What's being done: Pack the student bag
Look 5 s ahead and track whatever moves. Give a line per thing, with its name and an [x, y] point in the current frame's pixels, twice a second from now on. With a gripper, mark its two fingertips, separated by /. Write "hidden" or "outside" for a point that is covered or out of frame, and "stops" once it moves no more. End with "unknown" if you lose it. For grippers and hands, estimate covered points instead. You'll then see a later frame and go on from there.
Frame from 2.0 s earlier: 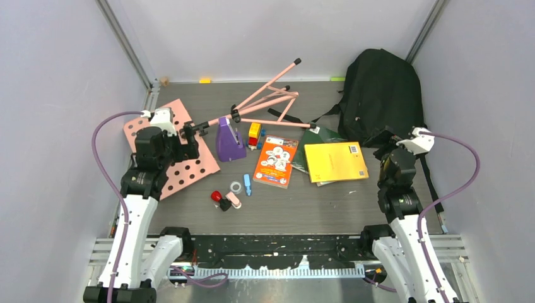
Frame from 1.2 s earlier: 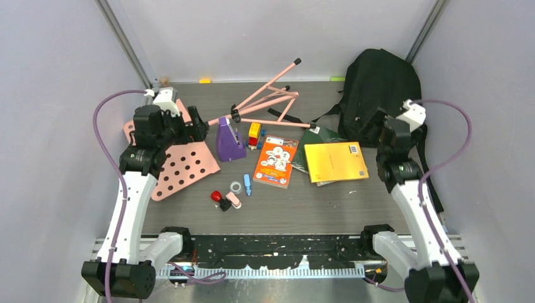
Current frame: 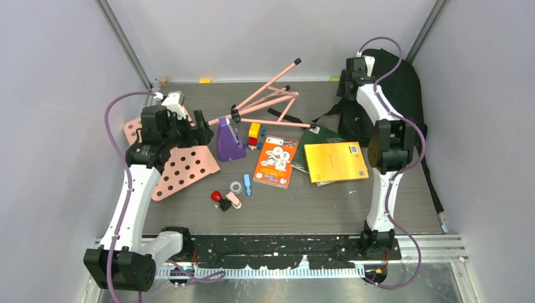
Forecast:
black backpack: [382, 97] [382, 97] [380, 85] [359, 85] [329, 114] [320, 128] [312, 142] [325, 169] [344, 192] [337, 191] [319, 180]
robot's left gripper: [189, 135]/[213, 133] [191, 135]/[214, 133] [196, 136]/[218, 135] [218, 132]/[236, 137] [264, 126]/[276, 135] [279, 120]/[291, 122] [290, 120]/[290, 120] [299, 148]/[300, 148] [322, 178]/[322, 178] [309, 172]/[309, 172] [288, 152]/[288, 153]
robot's right gripper: [346, 95]/[368, 99] [362, 98]/[362, 98] [377, 89]/[379, 89] [365, 95]/[366, 95] [336, 124]/[337, 124] [326, 139]/[327, 138] [323, 138]/[325, 138] [326, 125]/[346, 126] [333, 125]/[338, 125] [313, 122]/[314, 122] [316, 125]/[337, 127]

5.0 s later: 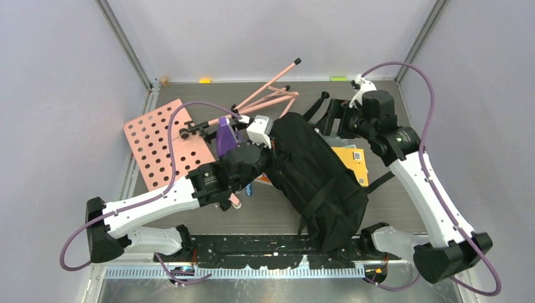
robot's left gripper: [288, 152]/[288, 152] [288, 148]/[289, 148] [284, 146]/[285, 146] [270, 145]/[282, 147] [254, 141]/[268, 154] [270, 152]/[277, 161] [277, 157]/[277, 157] [273, 138]/[273, 138] [255, 120]/[255, 120] [262, 128]/[262, 128] [264, 132]/[264, 132]
robot's right gripper: [318, 125]/[339, 126] [307, 144]/[324, 136] [289, 177]/[305, 164] [297, 172]/[297, 172] [298, 175]/[298, 175] [299, 176]/[299, 175] [300, 177]/[300, 176] [302, 177]/[302, 177] [305, 177]/[305, 177] [297, 172]/[315, 162] [275, 148]/[295, 137]

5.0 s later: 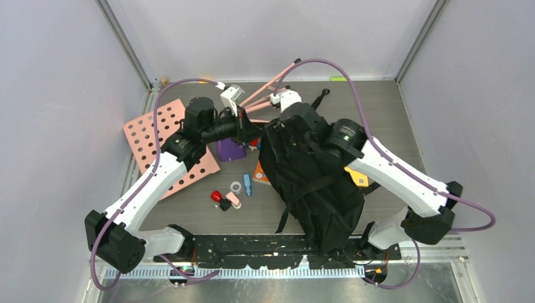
black backpack: [312, 181] [313, 181] [314, 181] [316, 179] [318, 176] [320, 173] [319, 162] [318, 153] [322, 151] [317, 151] [313, 152]
robot's left gripper: [264, 132]/[264, 132] [263, 133]/[263, 133] [257, 132]/[257, 132] [256, 139]/[256, 139] [251, 153]/[252, 153] [248, 168]/[248, 168] [246, 180]/[246, 180] [263, 191]/[263, 191] [277, 194]/[277, 194] [263, 183]/[277, 187] [243, 132]/[267, 143]
robot's right gripper: [275, 148]/[295, 138] [281, 134]/[286, 132] [287, 133]/[287, 133] [297, 131]/[297, 131] [304, 129]/[304, 129] [307, 117]/[307, 117] [299, 104]/[299, 104] [296, 102]/[296, 102] [297, 100]/[298, 100] [305, 99]/[306, 99] [303, 106]/[303, 106]

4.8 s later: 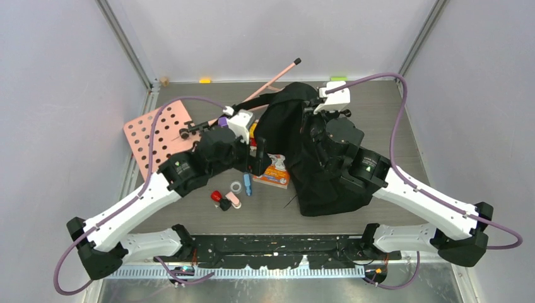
black backpack: [313, 151] [312, 155] [307, 153] [285, 144] [275, 141] [276, 141] [277, 141] [277, 141] [277, 141] [277, 141] [273, 145]
robot's left gripper: [250, 152]/[271, 160] [252, 123]/[271, 136] [258, 132]/[259, 132] [261, 130]/[261, 130] [261, 122]/[262, 122] [256, 119]/[256, 119] [254, 118]/[254, 118] [253, 117]/[253, 117] [253, 118]/[253, 118] [254, 117]/[254, 117] [234, 116]/[252, 121]
robot's right gripper: [305, 102]/[306, 102] [298, 112]/[298, 112] [291, 107]/[291, 107] [278, 85]/[278, 85] [280, 91]/[304, 87] [262, 148]/[278, 139] [257, 173]/[268, 165] [259, 176]/[270, 169] [262, 178]/[268, 173] [260, 176]/[264, 173] [263, 170]/[263, 170]

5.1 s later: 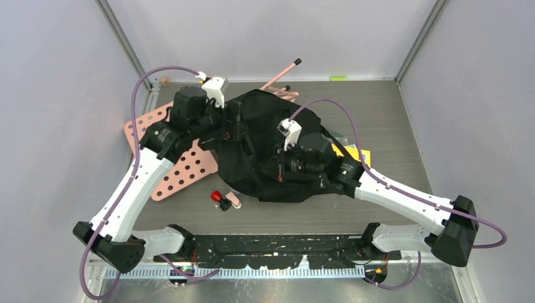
robot's left gripper: [224, 123]/[247, 128] [219, 155]/[242, 156] [236, 167]/[249, 167] [243, 166]/[243, 166] [236, 163]/[236, 164] [227, 161]/[228, 161] [227, 161]/[227, 161] [225, 160]/[226, 160] [226, 162]/[227, 162] [226, 161]/[227, 162] [211, 134]/[228, 137]
robot's right gripper: [262, 168]/[262, 168] [255, 171]/[255, 171] [254, 172]/[254, 172] [257, 177]/[257, 177] [266, 189]/[266, 189] [270, 192]/[270, 192] [274, 188]/[276, 187] [256, 159]/[278, 155] [230, 145]/[251, 143] [233, 144]/[237, 143] [241, 144]/[241, 144]

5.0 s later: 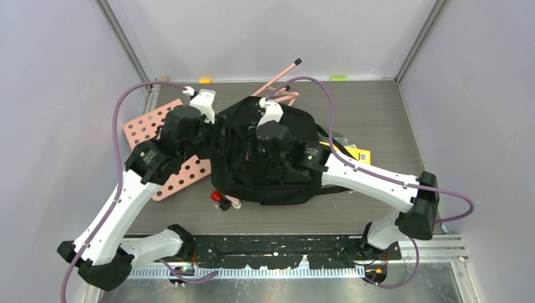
robot's left gripper: [212, 134]/[229, 137] [218, 134]/[238, 139] [222, 133]/[241, 137] [224, 122]/[224, 123] [222, 106]/[223, 106] [233, 113]/[234, 113] [242, 106]/[242, 106] [236, 92]/[237, 92] [230, 97]/[230, 98] [225, 99]/[225, 99] [224, 100]/[224, 100]
robot's right gripper: [242, 143]/[242, 143] [250, 140]/[250, 140] [253, 140]/[253, 140] [288, 138]/[288, 138] [319, 144]/[319, 144] [314, 140]/[330, 146] [306, 123]/[327, 125] [314, 126]/[315, 126] [314, 137]/[314, 138] [306, 133]/[323, 138] [352, 127]/[372, 143]

